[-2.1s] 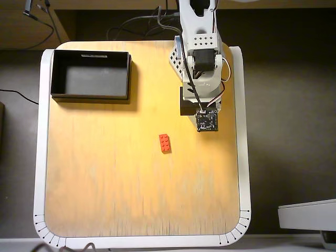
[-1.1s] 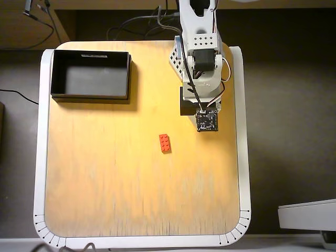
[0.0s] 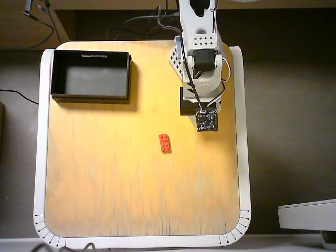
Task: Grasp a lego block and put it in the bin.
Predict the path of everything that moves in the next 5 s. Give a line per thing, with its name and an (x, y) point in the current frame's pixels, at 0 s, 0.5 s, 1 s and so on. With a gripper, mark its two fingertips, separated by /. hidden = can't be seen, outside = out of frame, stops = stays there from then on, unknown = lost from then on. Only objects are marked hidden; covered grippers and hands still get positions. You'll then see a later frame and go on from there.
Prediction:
gripper: (216, 178)/(216, 178) (216, 178)/(216, 178) (216, 178)/(216, 178) (213, 183)/(213, 183) (172, 201)/(172, 201) (124, 201)/(129, 198) (124, 211)/(132, 206) (131, 218)/(138, 212) (134, 221)/(142, 215) (135, 223)/(142, 217) (135, 222)/(138, 220)

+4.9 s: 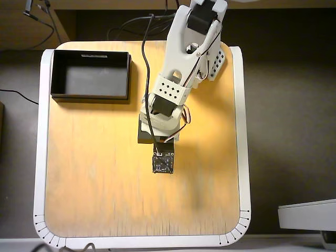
red lego brick: hidden hidden (131, 132) (117, 109) (104, 87) (96, 74) (110, 89) (108, 93) stops
gripper: (135, 222)/(138, 220) (120, 216)/(122, 214) (81, 161)/(82, 161) (27, 109)/(29, 110) (6, 89)/(10, 90) (8, 89)/(12, 90) (7, 89)/(17, 93) outside/(1, 104) (40, 152)/(41, 153) (156, 150)/(155, 150) (219, 148)/(218, 148)

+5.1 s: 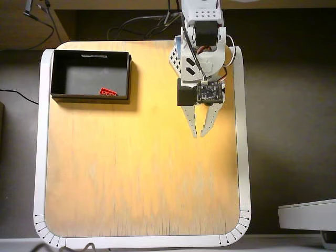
gripper: (220, 152)/(220, 152) (220, 167)/(219, 167) (219, 178)/(219, 178) (221, 178)/(221, 178) (229, 177)/(228, 177) stops

